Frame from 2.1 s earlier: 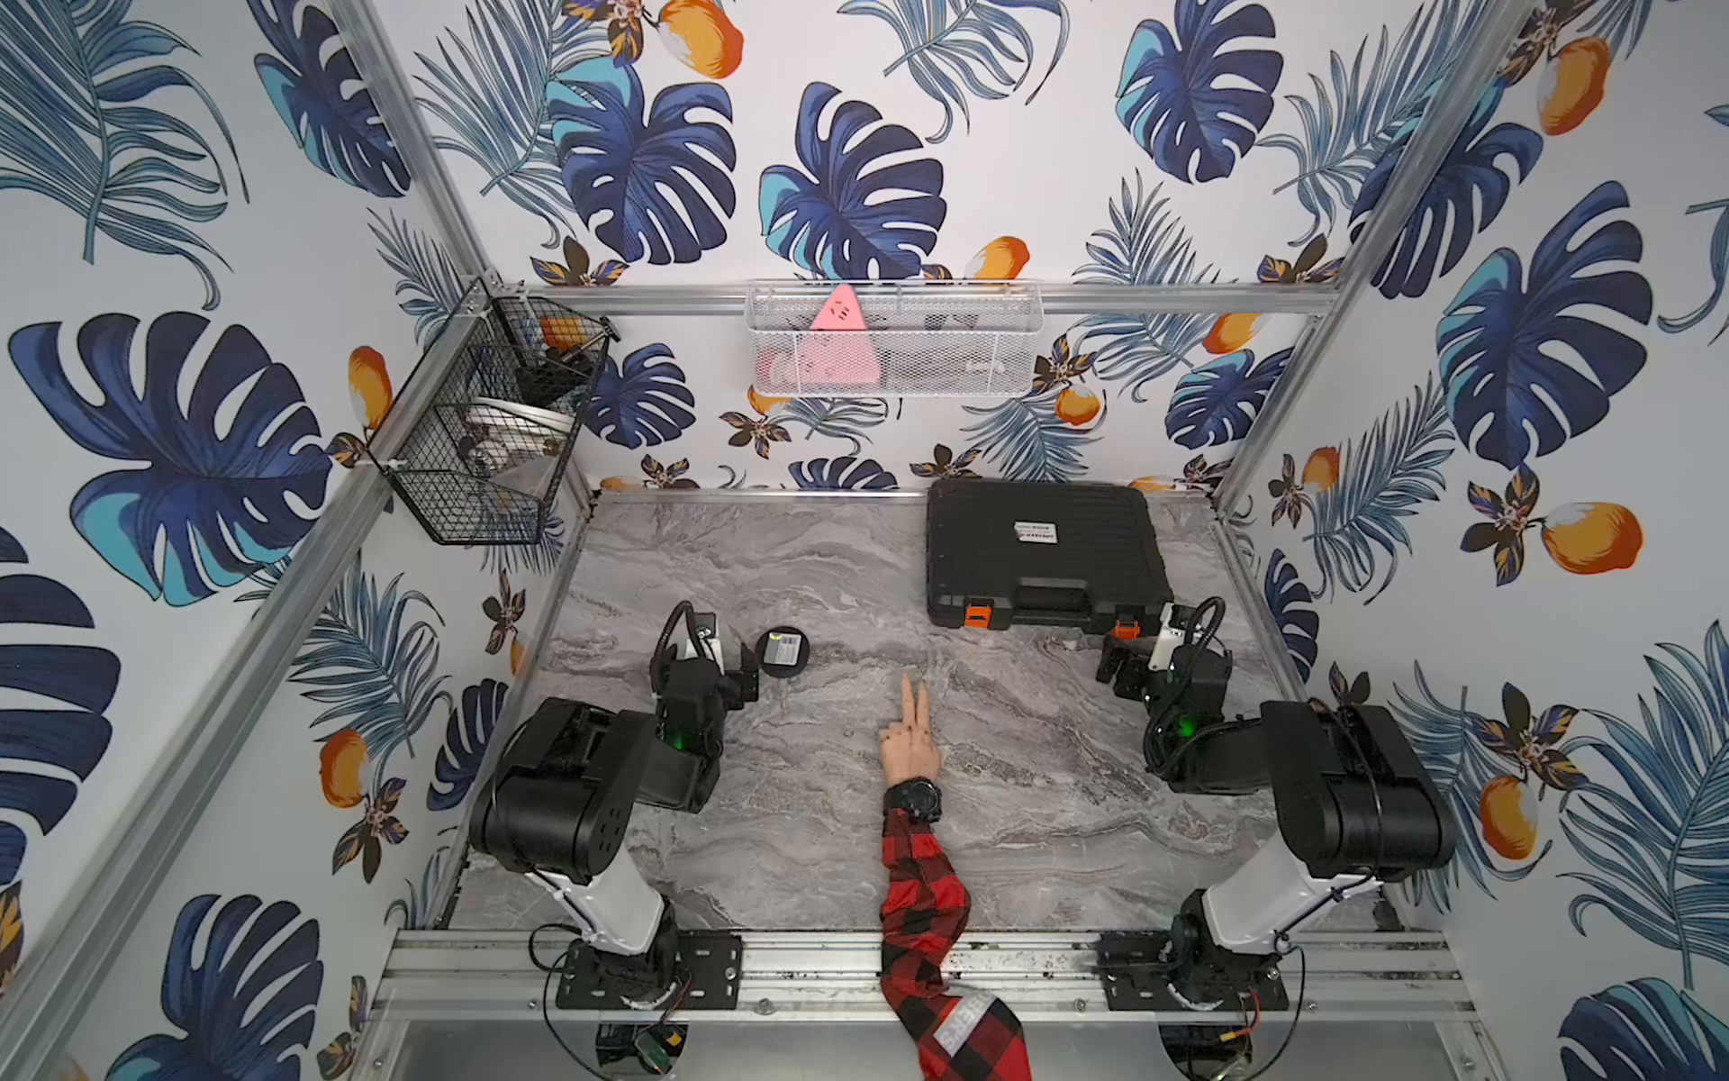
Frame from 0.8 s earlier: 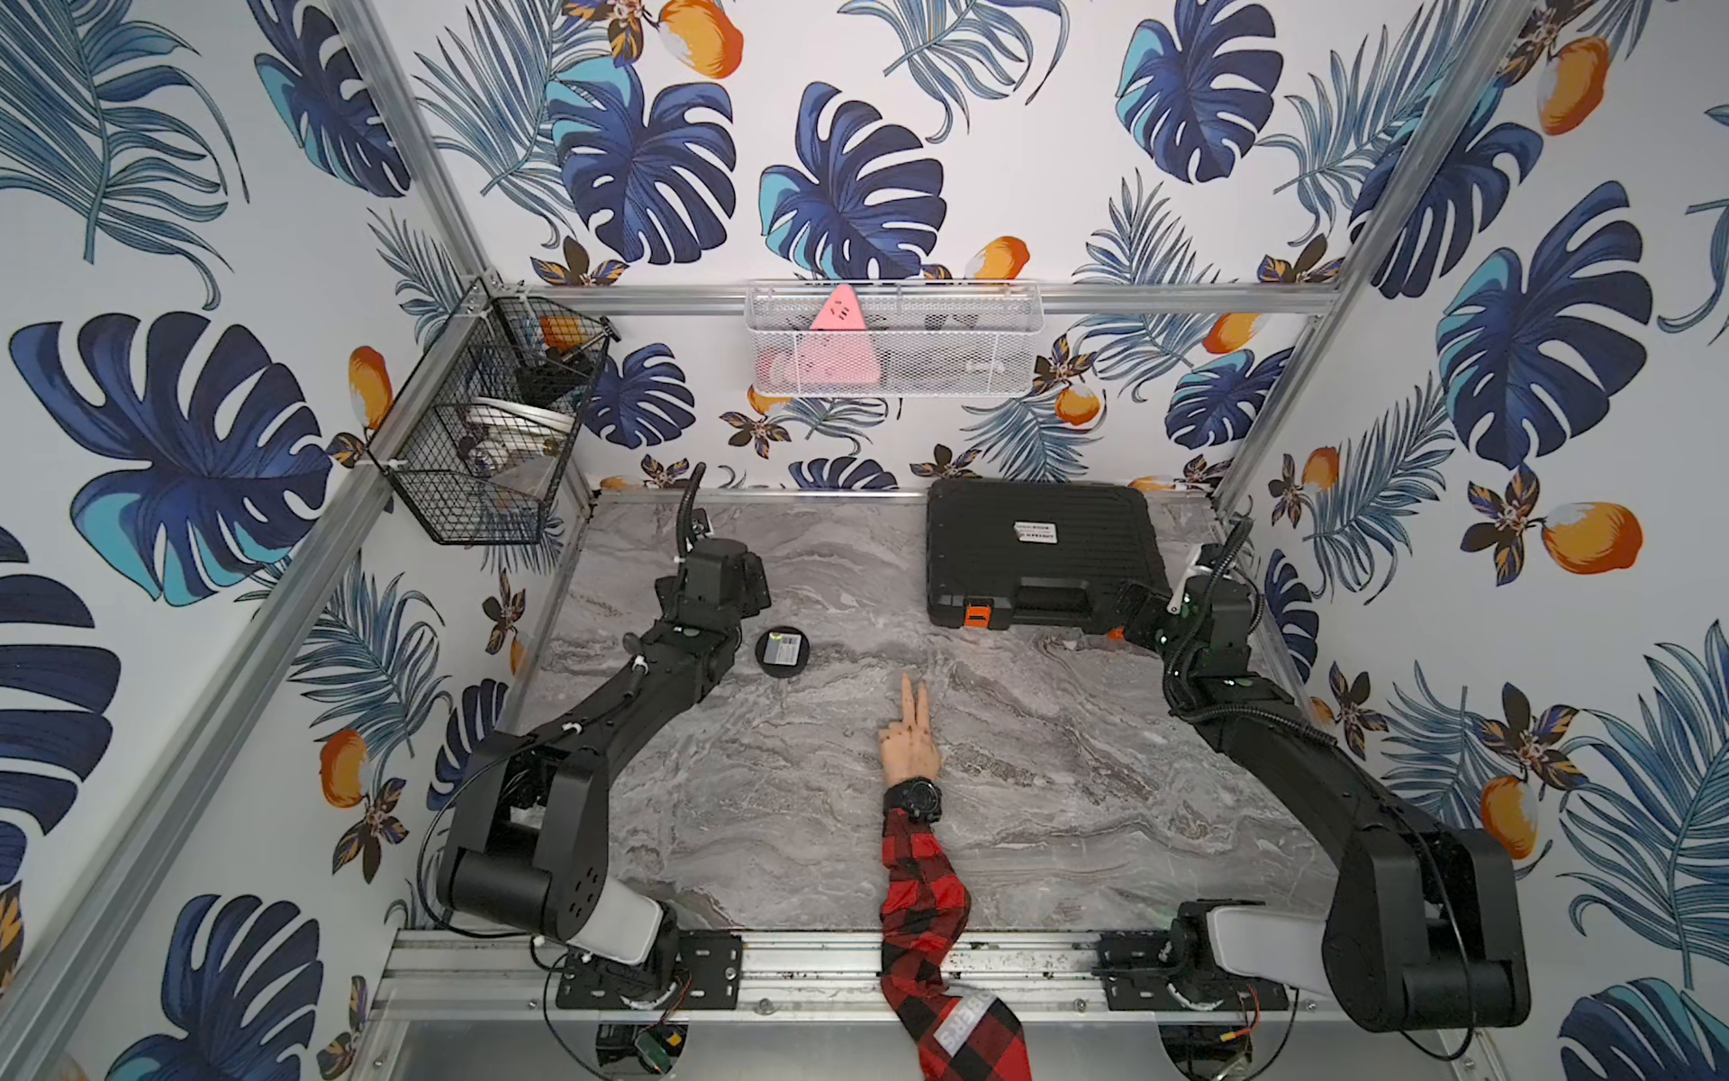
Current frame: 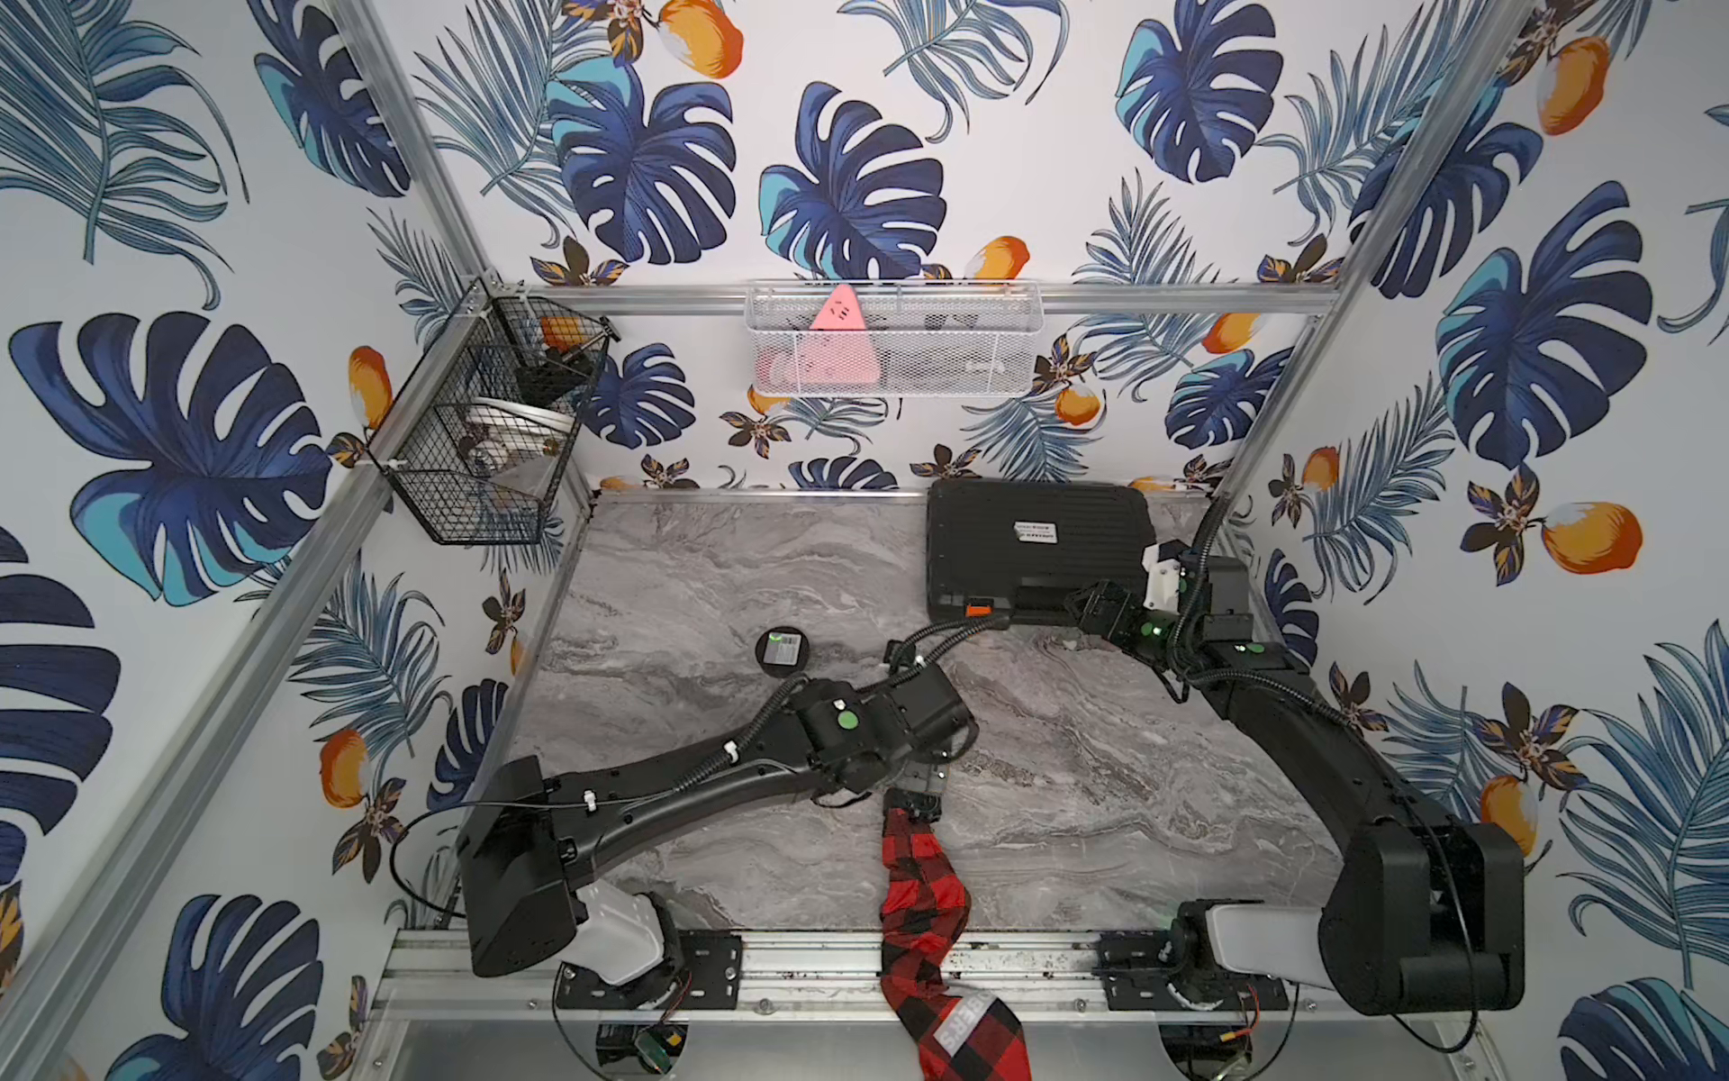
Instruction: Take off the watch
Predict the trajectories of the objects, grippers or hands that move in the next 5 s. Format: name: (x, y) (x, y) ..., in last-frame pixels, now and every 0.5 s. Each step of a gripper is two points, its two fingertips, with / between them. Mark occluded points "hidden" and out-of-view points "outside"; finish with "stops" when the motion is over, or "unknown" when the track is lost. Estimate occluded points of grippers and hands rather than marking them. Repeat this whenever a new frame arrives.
black wristwatch: (913, 797) hidden hidden hidden hidden (997, 743) stops
mannequin arm in red plaid sleeve: (929, 900) (929, 900) (929, 900) (944, 893) (969, 882) (985, 876) (989, 876) (989, 878) (990, 878) stops
robot's left gripper: (859, 741)/(932, 756) (865, 825)/(937, 835) (882, 832)/(939, 838) (888, 822)/(928, 827) (939, 782)/(967, 787) (978, 771)/(1002, 777) (984, 771)/(1007, 776) (975, 762)/(1023, 773) (945, 741)/(998, 745) (897, 737)/(952, 733) (845, 708)/(901, 703)
robot's right gripper: (1067, 600)/(1116, 627) (1059, 602)/(1104, 629) (1058, 600)/(1103, 627) (1057, 602)/(1101, 629) (1016, 618)/(1051, 646) (982, 662)/(1015, 691) (980, 688)/(997, 704) (986, 698)/(997, 708) (987, 698)/(999, 707) (998, 694)/(1013, 703) (1005, 717)/(1028, 722)

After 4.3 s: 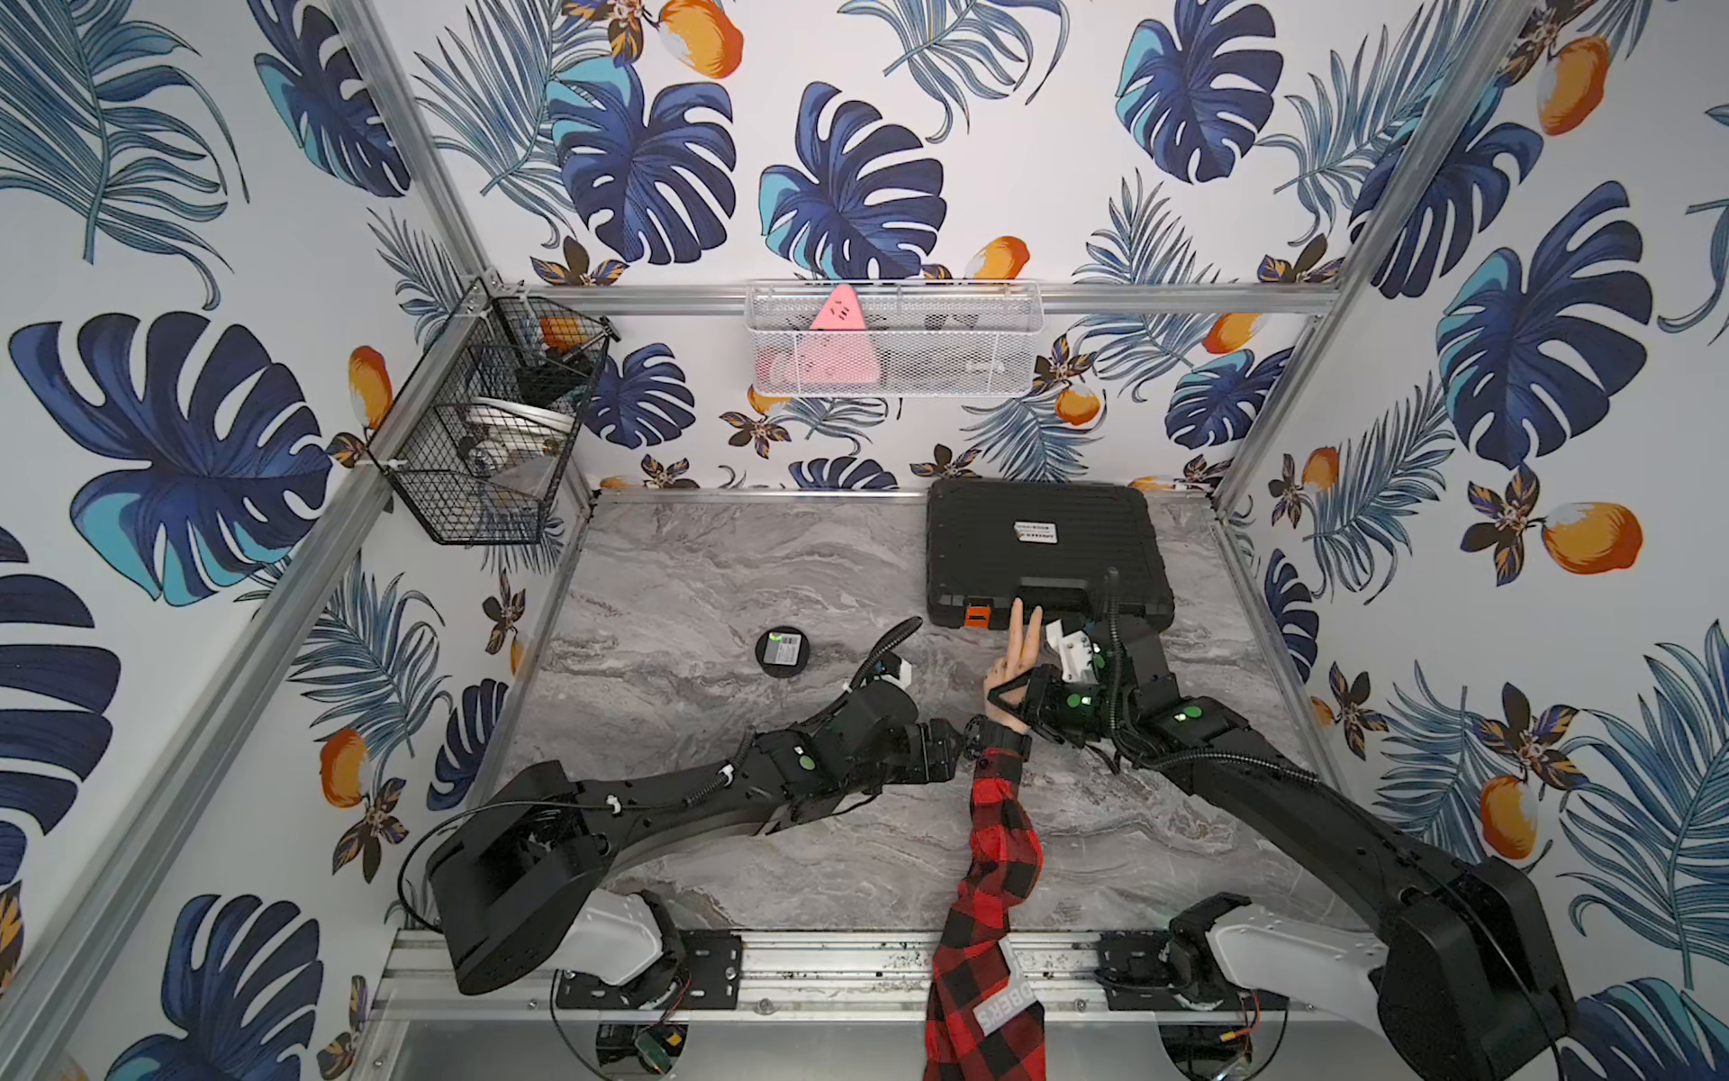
robot's left gripper: (908, 743)/(962, 742) (868, 717)/(923, 712) (815, 675)/(876, 674) (748, 654)/(817, 663) (758, 653)/(826, 661) (835, 682)/(889, 681) (934, 742)/(973, 737) (948, 745)/(976, 741) (944, 747)/(970, 745) (940, 752)/(960, 750) (928, 754)/(951, 753)
robot's right gripper: (990, 695)/(1003, 705) (1002, 704)/(1023, 711) (998, 718)/(1022, 718) (987, 727)/(1015, 718) (951, 707)/(1005, 699) (988, 700)/(1049, 714) (988, 730)/(1036, 749) (986, 725)/(1028, 738) (987, 737)/(1024, 748) stops

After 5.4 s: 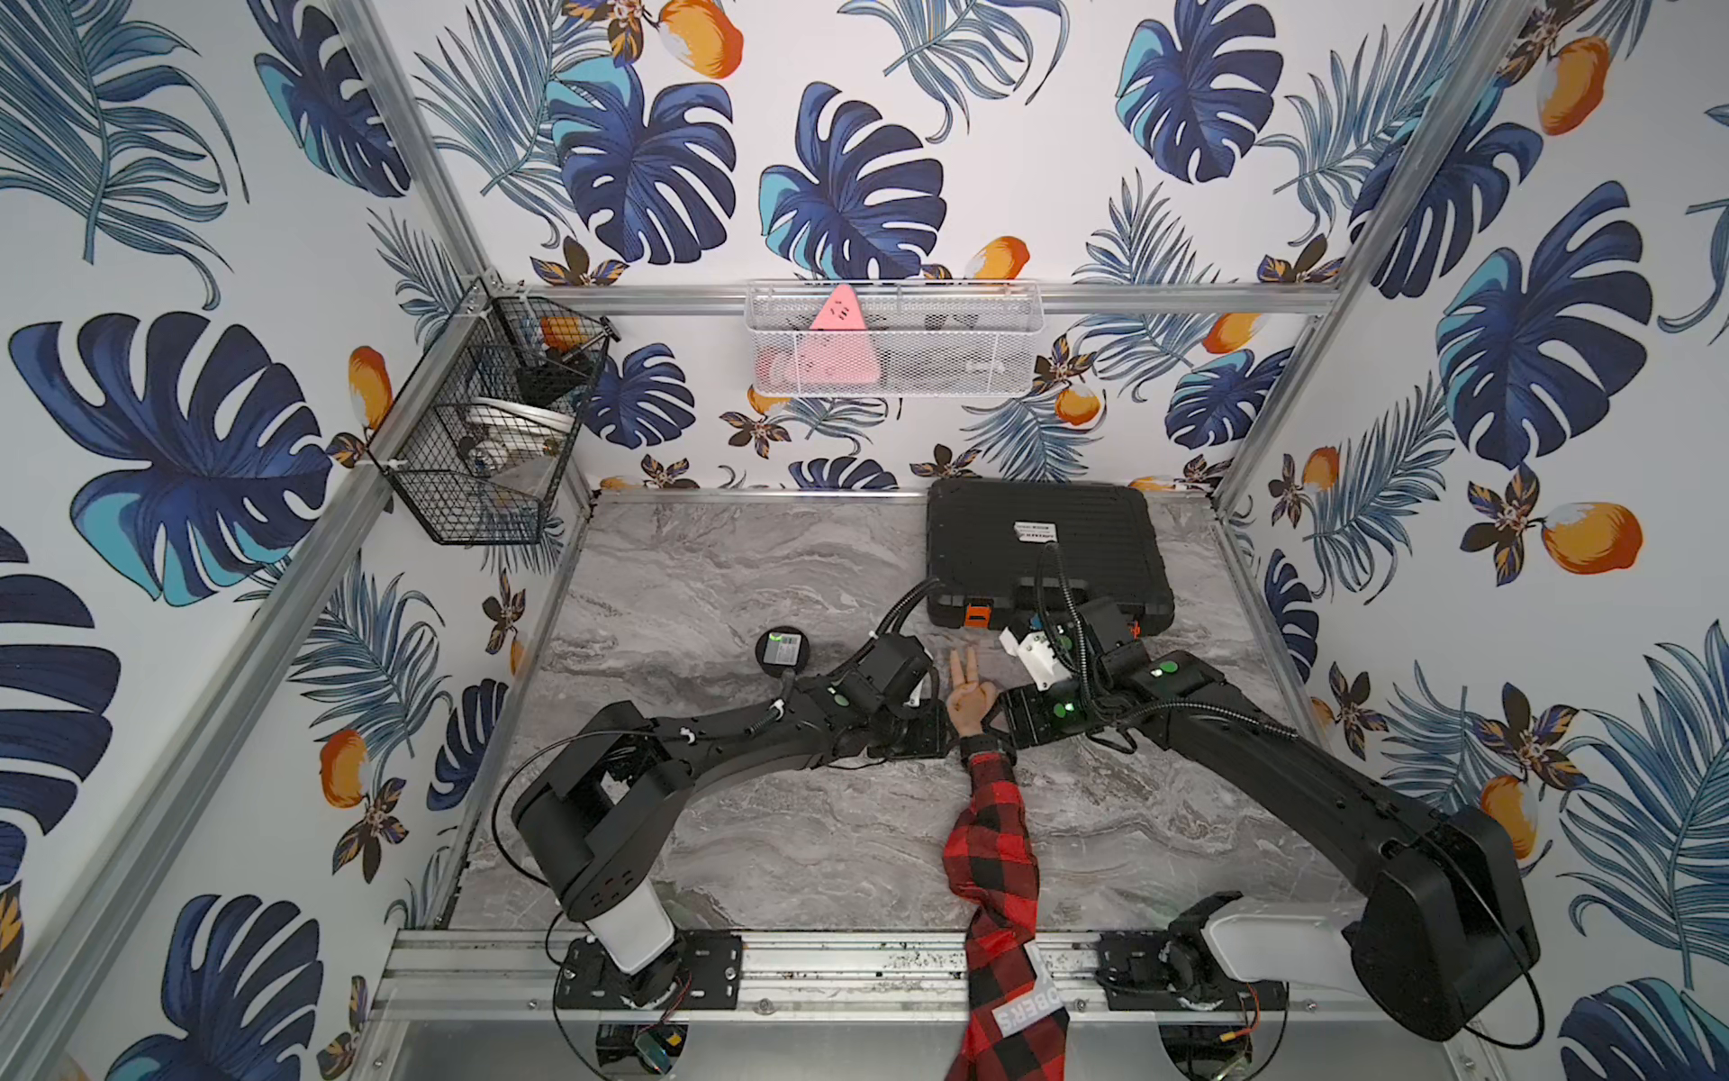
black wristwatch: (983, 746) (983, 746) (983, 746) (983, 746) (983, 746) (976, 747) (964, 749) (949, 751) (929, 751) (927, 749) hidden
mannequin arm in red plaid sleeve: (997, 881) (997, 881) (997, 881) (993, 883) (991, 884) (987, 884) (979, 886) (969, 887) (954, 889) stops
robot's left gripper: (932, 739)/(956, 738) (905, 736)/(928, 731) (914, 732)/(936, 727) (925, 739)/(948, 731) (936, 748)/(962, 739) (941, 750)/(963, 742) (924, 769)/(947, 763) (874, 733)/(898, 724) (866, 746)/(889, 738) (835, 730)/(859, 719) (768, 686)/(791, 673)
robot's right gripper: (984, 726)/(1021, 716) (974, 741)/(988, 713) (981, 759)/(988, 733) (975, 757)/(979, 741) (973, 757)/(976, 743) (973, 757)/(976, 743) (972, 755)/(975, 741) (935, 763)/(937, 748) (917, 759)/(926, 724) (904, 694)/(936, 676) (877, 735)/(931, 714)

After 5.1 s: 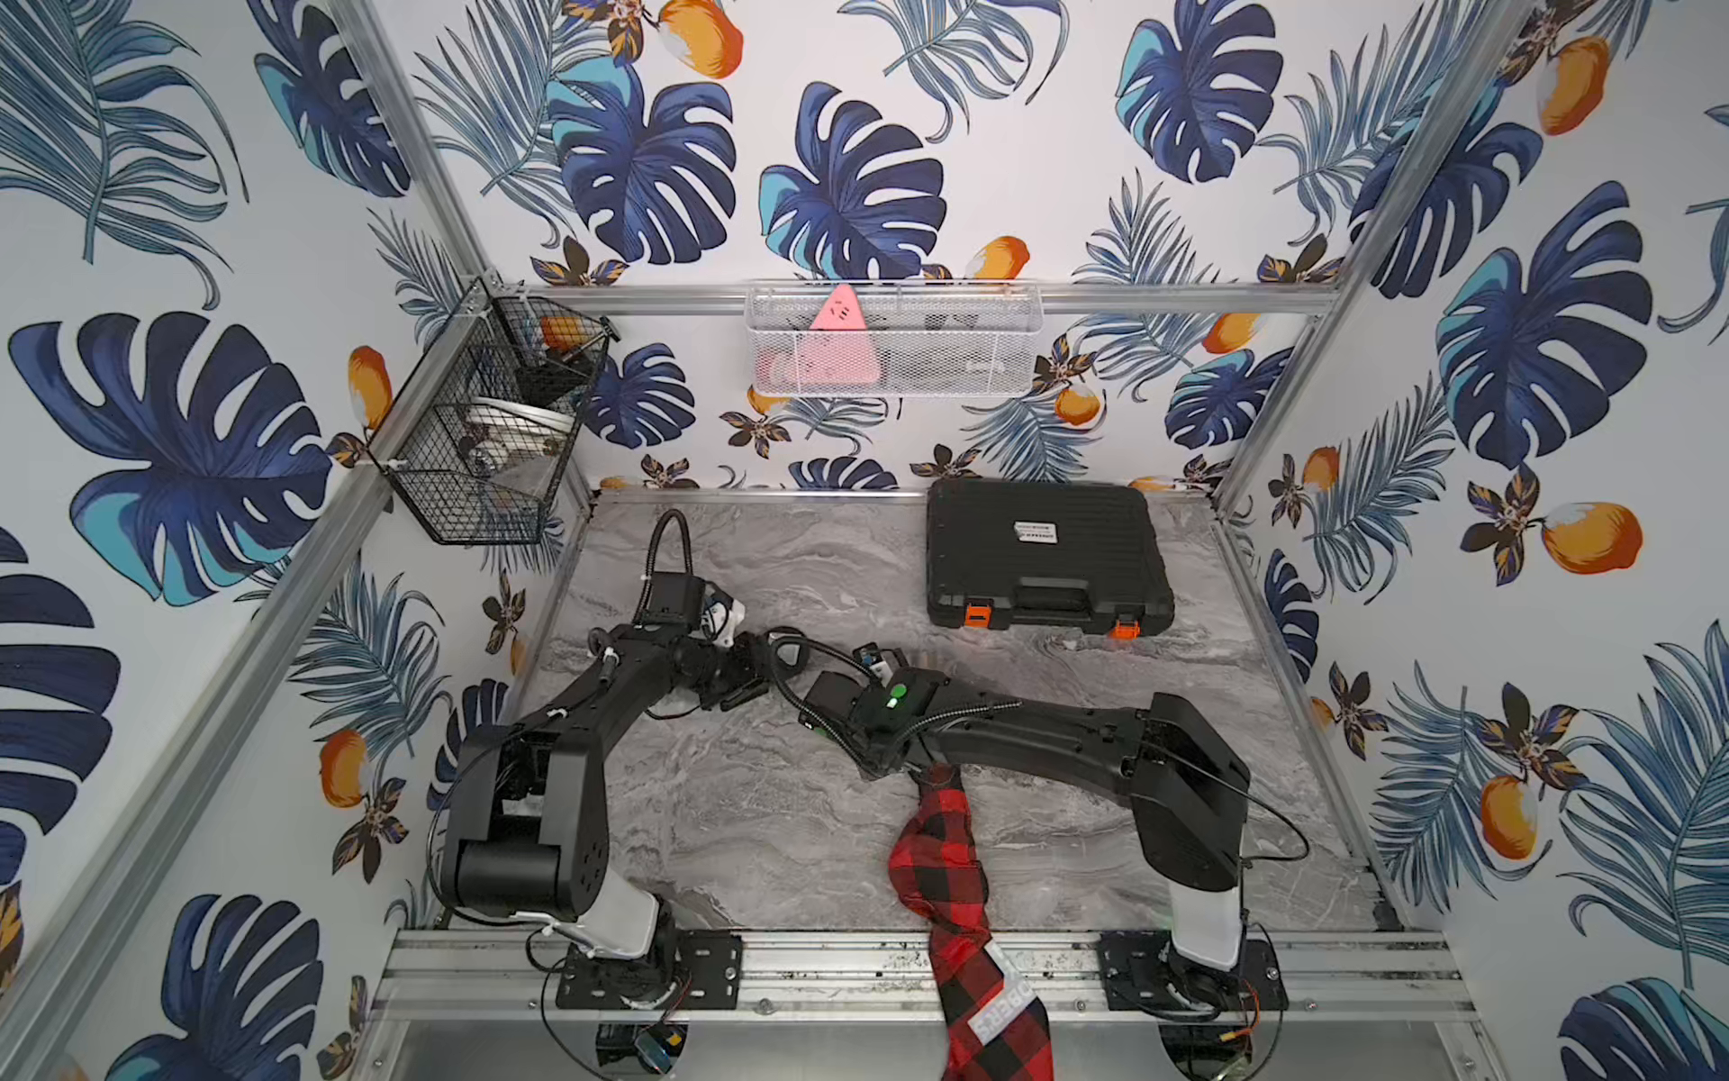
robot's left gripper: (768, 687)/(792, 672) (769, 680)/(793, 666) (769, 677)/(793, 664) (780, 682)/(805, 671) (849, 716)/(874, 709) (880, 749)/(906, 744) (877, 763)/(903, 758) (875, 763)/(902, 758) (881, 746)/(909, 742) (882, 770)/(910, 766) (872, 776)/(903, 772)
robot's right gripper: (879, 743)/(932, 722) (914, 747)/(952, 733) (938, 740)/(949, 737) (929, 726)/(932, 726) (915, 727)/(918, 727) (939, 731)/(941, 732) (949, 736)/(951, 737) (939, 730)/(940, 730) (922, 724)/(923, 724) stops

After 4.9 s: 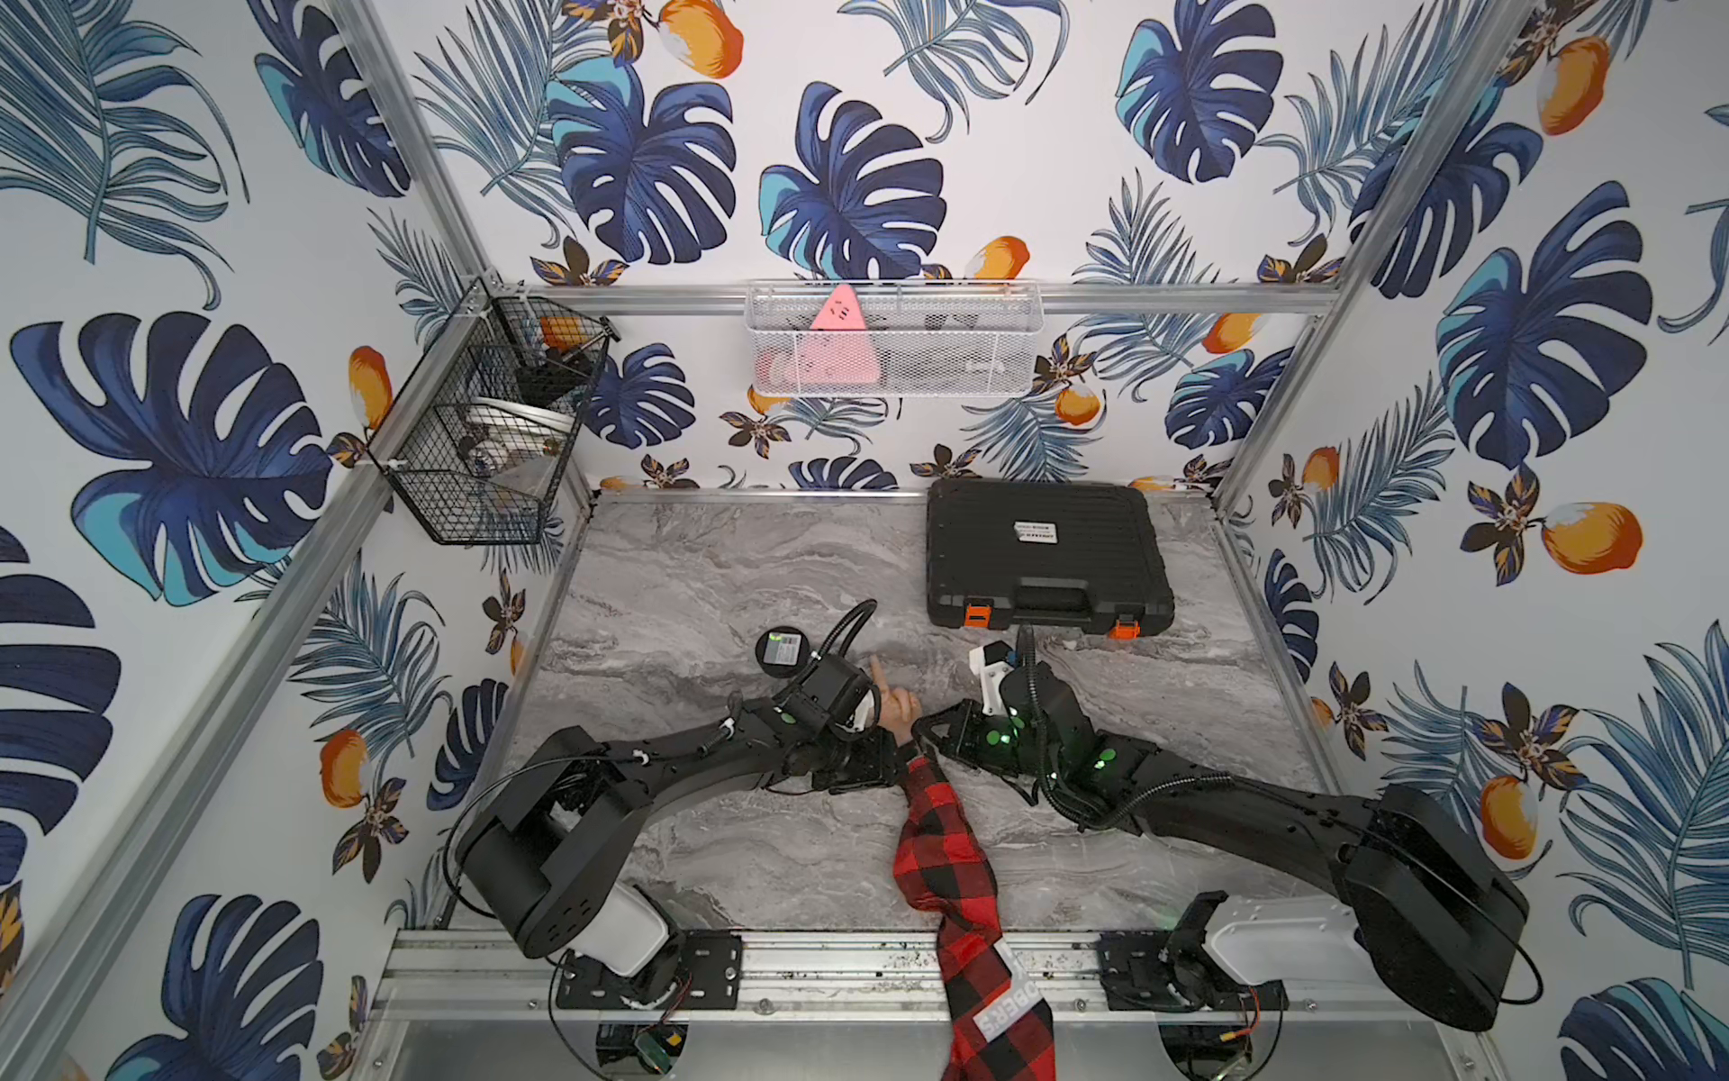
robot's left gripper: (875, 778)/(905, 773) (869, 736)/(904, 749) (890, 728)/(913, 759) (915, 733)/(925, 755) (922, 737)/(929, 751) (925, 742)/(933, 760) (915, 746)/(925, 769) (911, 722)/(927, 748) (912, 703)/(942, 712) (893, 749)/(921, 756) (895, 750)/(915, 755)
robot's right gripper: (918, 725)/(919, 725) (924, 721)/(925, 722) (925, 719)/(926, 720) (921, 720)/(922, 721) (919, 719)/(921, 720) (924, 719)/(925, 720) (949, 716)/(950, 717) (961, 737)/(962, 738) stops

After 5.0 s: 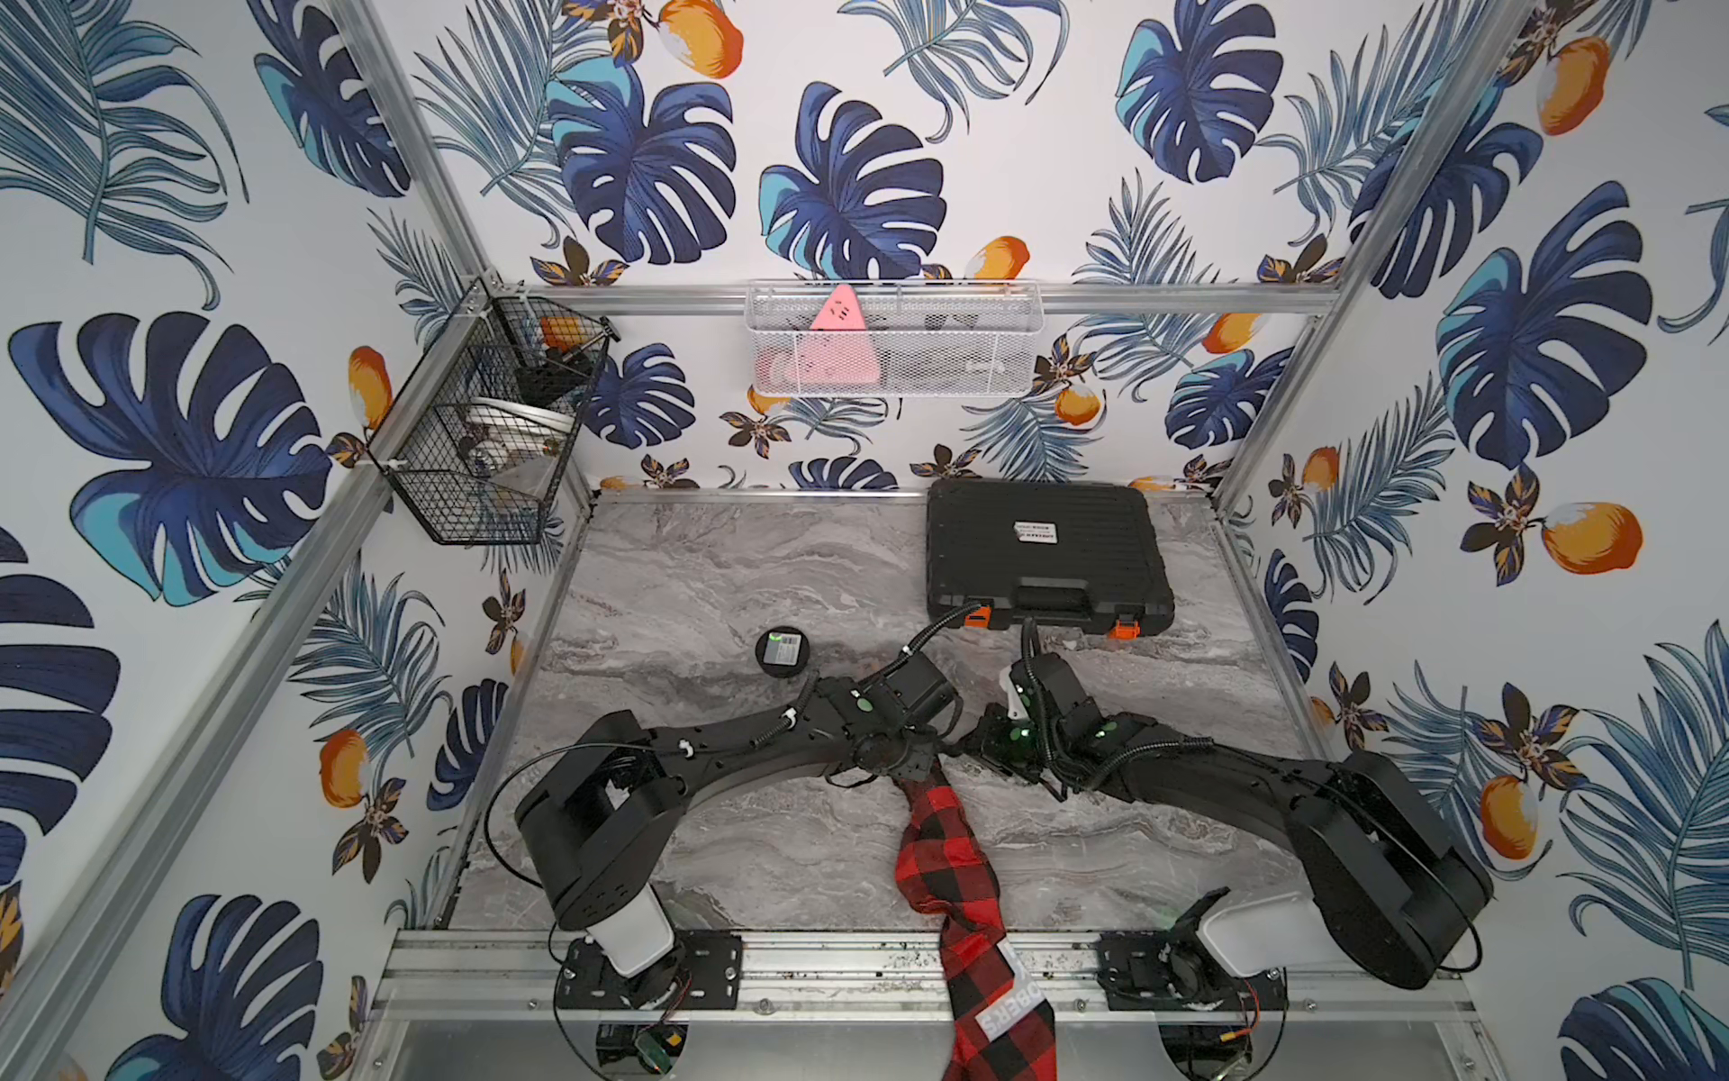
robot's left gripper: (895, 750)/(915, 755) (865, 739)/(888, 744) (828, 767)/(845, 767) (858, 768)/(873, 767) (871, 769)/(889, 767) (873, 770)/(890, 768) (873, 771)/(890, 769) (873, 766)/(891, 764) (864, 722)/(894, 733) (891, 731)/(917, 760) (911, 716)/(932, 740)
robot's right gripper: (959, 745)/(960, 746) (934, 706)/(956, 720) (896, 720)/(917, 735) (901, 712)/(925, 730) (907, 731)/(936, 754) (902, 727)/(928, 752) (894, 719)/(914, 747) (893, 709)/(912, 737) (931, 698)/(959, 721) stops

